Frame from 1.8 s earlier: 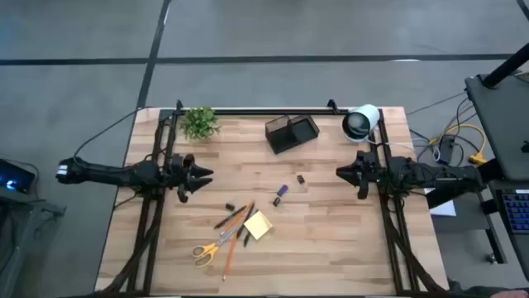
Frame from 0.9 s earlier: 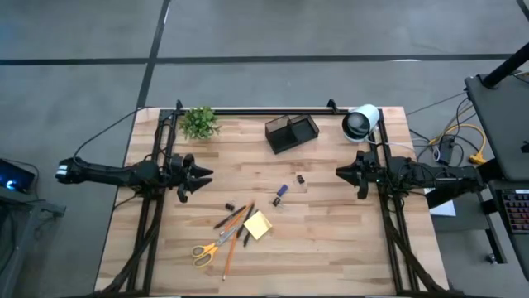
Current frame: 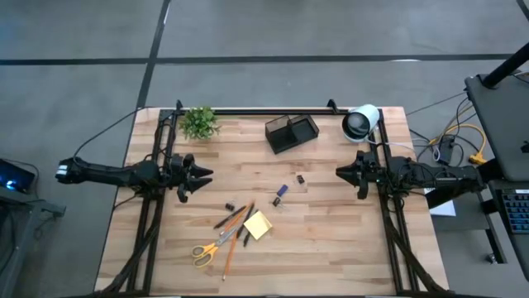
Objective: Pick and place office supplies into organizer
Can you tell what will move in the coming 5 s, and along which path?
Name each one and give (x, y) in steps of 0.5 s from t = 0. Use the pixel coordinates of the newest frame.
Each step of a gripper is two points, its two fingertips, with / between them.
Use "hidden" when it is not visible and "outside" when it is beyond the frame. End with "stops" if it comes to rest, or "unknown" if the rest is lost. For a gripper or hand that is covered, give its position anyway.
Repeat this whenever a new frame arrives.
robot's left gripper: (213, 173)/(212, 179) (213, 173)/(212, 179) (213, 173)/(212, 179) (213, 173)/(212, 179) (210, 164)/(210, 169) (189, 140)/(187, 145) (178, 129)/(176, 133) (183, 131)/(184, 136) (190, 133)/(193, 137) stops
robot's right gripper: (335, 173)/(335, 171) (335, 173)/(335, 171) (335, 169)/(335, 167) (343, 148)/(343, 147) (340, 145)/(340, 145) (342, 139)/(342, 138) (325, 143)/(326, 142) (316, 174)/(319, 167) (298, 189)/(301, 179) (294, 184)/(300, 176) (299, 185)/(304, 177)

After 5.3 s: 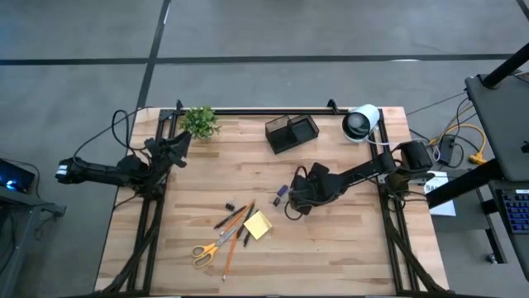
robot's left gripper: (188, 132)/(191, 135) (186, 131)/(189, 133) (187, 131)/(189, 133) (178, 125)/(179, 127) (174, 122)/(174, 123) (183, 128)/(185, 130) (191, 134)/(195, 138) stops
robot's right gripper: (301, 189)/(306, 180) (297, 190)/(304, 182) (293, 182)/(299, 176) (297, 174)/(304, 168) (296, 179)/(303, 173) (295, 190)/(300, 182) (295, 185)/(300, 178) (295, 182)/(301, 175) (296, 178)/(300, 174) (299, 179)/(300, 177) (291, 171)/(291, 171)

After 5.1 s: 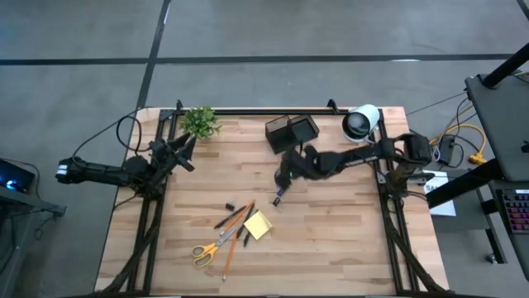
black mesh desk organizer: (292, 134) (292, 134) (292, 134) (292, 134) (292, 134) (292, 134) (292, 138) (290, 152) (286, 166) stops
robot's right gripper: (286, 163)/(286, 163) (285, 139)/(285, 139) (281, 141)/(283, 140) (281, 149)/(284, 141) (283, 136)/(282, 128) (284, 134)/(283, 127) (285, 135)/(285, 134) (278, 152)/(278, 152) (273, 165)/(273, 164) (270, 161)/(270, 152) (286, 195)/(280, 186)

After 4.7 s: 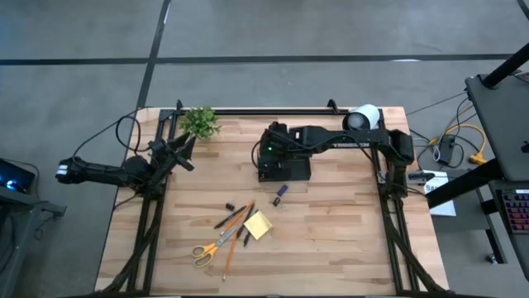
robot's right gripper: (271, 161)/(270, 151) (279, 205)/(273, 196) (280, 205)/(275, 198) (279, 202)/(279, 202) (272, 178)/(272, 178) (276, 169)/(276, 166) (282, 193)/(278, 186) (285, 197)/(279, 189) (284, 195)/(280, 191) (281, 184)/(280, 183) (268, 170)/(269, 165)

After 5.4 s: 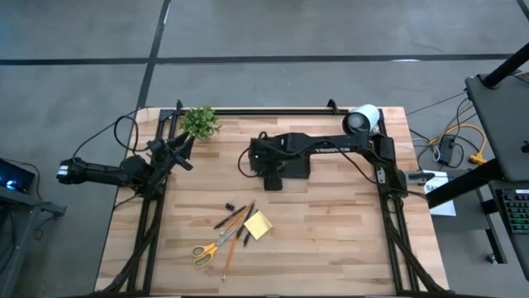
black binder clip: (231, 206) (231, 206) (231, 206) (231, 206) (231, 206) (230, 206) (242, 189) (260, 163) hidden (270, 166) (270, 166)
robot's left gripper: (189, 134)/(193, 137) (211, 166)/(213, 171) (219, 194)/(218, 202) (235, 200)/(234, 208) (235, 197)/(234, 204) (234, 203)/(233, 207) (243, 190)/(243, 190) (265, 163)/(265, 163) (265, 160)/(265, 160) (258, 166)/(258, 173) (227, 201)/(227, 208)
robot's right gripper: (263, 178)/(262, 167) (247, 191)/(249, 182) (284, 186)/(288, 175) (316, 183)/(321, 174) (322, 183)/(327, 174) (322, 183)/(327, 174) (321, 182)/(326, 173) (320, 176)/(325, 168) (320, 177)/(325, 168) (320, 177)/(325, 168) (314, 178)/(319, 169)

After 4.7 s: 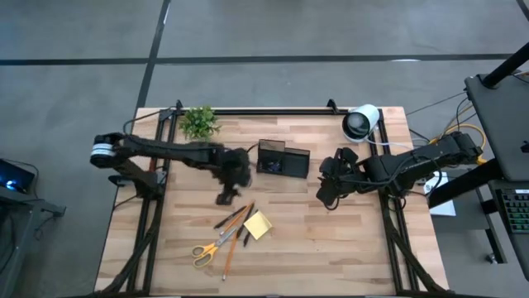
robot's left gripper: (244, 187)/(242, 194) (223, 209)/(224, 216) (218, 224)/(221, 231) (227, 221)/(229, 228) (243, 213)/(243, 220) (248, 213)/(248, 221) (253, 214)/(253, 221) (253, 216)/(254, 224) (257, 213)/(258, 221) (258, 211)/(259, 219) (246, 203)/(247, 211)
robot's right gripper: (319, 177)/(324, 168) (313, 179)/(318, 170) (294, 187)/(297, 178) (269, 223)/(271, 216) (267, 224)/(271, 217) (272, 227)/(276, 220) (272, 228)/(276, 221) (266, 225)/(270, 217) (268, 224)/(270, 219) (266, 229)/(266, 229) (260, 218)/(260, 218)

